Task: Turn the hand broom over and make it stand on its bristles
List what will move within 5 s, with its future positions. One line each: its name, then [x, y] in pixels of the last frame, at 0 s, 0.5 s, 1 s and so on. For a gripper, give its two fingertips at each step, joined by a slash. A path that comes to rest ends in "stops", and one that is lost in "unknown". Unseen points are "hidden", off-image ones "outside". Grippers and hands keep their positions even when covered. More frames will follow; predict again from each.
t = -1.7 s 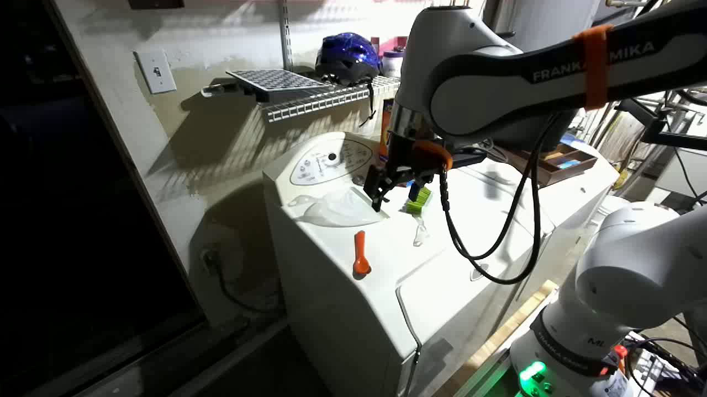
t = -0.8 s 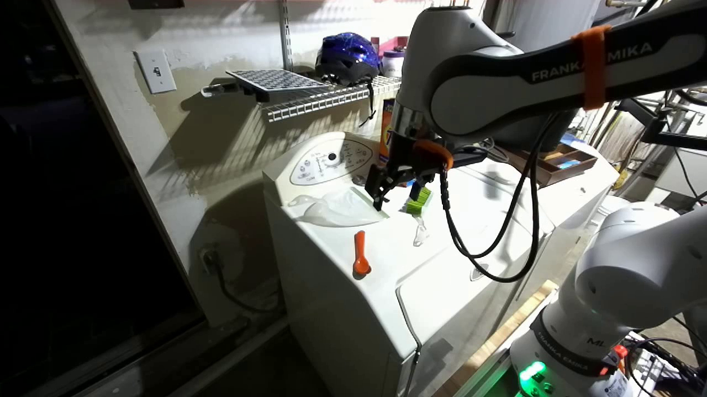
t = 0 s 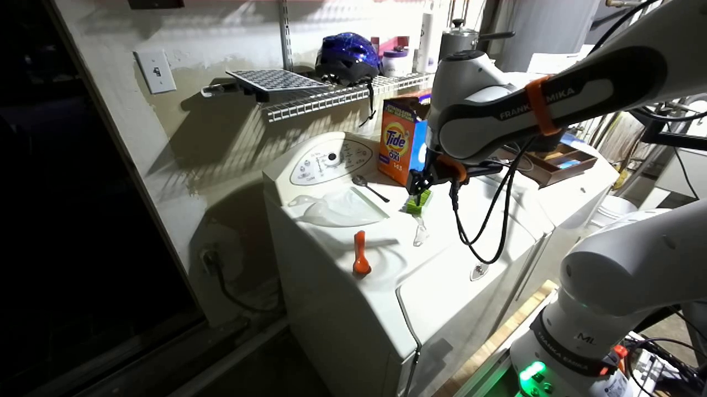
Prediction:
white hand broom with green bristles: [418, 212] [418, 212] [418, 212] [418, 212] [418, 212] [418, 212] [418, 212] [418, 212] [418, 212] [421, 212] [434, 208]
gripper: [451, 197]/[419, 203] [450, 197]/[418, 203] [450, 197]/[418, 203] [450, 198]/[418, 204] [448, 206]/[416, 210] [443, 204]/[411, 206] [445, 212]/[413, 212] [444, 218]/[414, 216] [444, 222]/[418, 221] [437, 220]/[427, 220] [443, 216]/[441, 216]

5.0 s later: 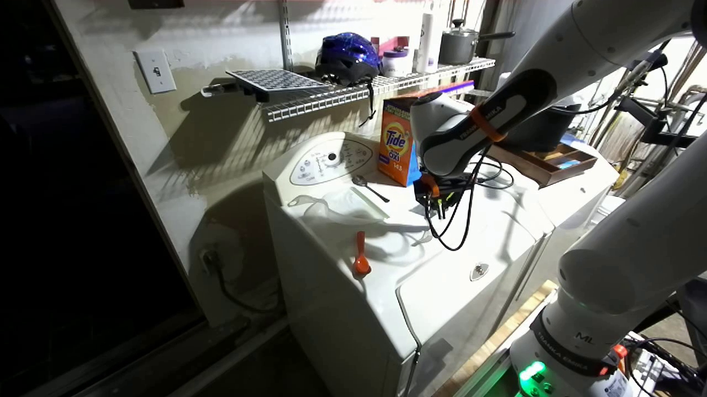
gripper: [443, 216]/[441, 216] [455, 208]/[452, 208] [463, 205]/[461, 206] [468, 199]/[467, 201] [460, 193]/[460, 195] [452, 182]/[452, 185] [443, 177]/[444, 179] [436, 176]/[437, 178] [426, 180]/[428, 182] stops

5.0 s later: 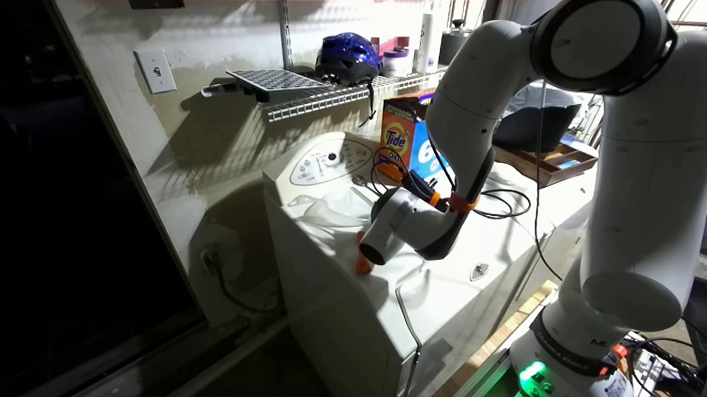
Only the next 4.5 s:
gripper: [431, 180]/[432, 182] [429, 180]/[437, 188] [424, 175]/[443, 193] [440, 176]/[456, 200] [450, 177]/[458, 205] [457, 172]/[454, 202] [459, 188]/[445, 215] [455, 184]/[433, 205] [452, 169]/[424, 184] [458, 154]/[427, 161]

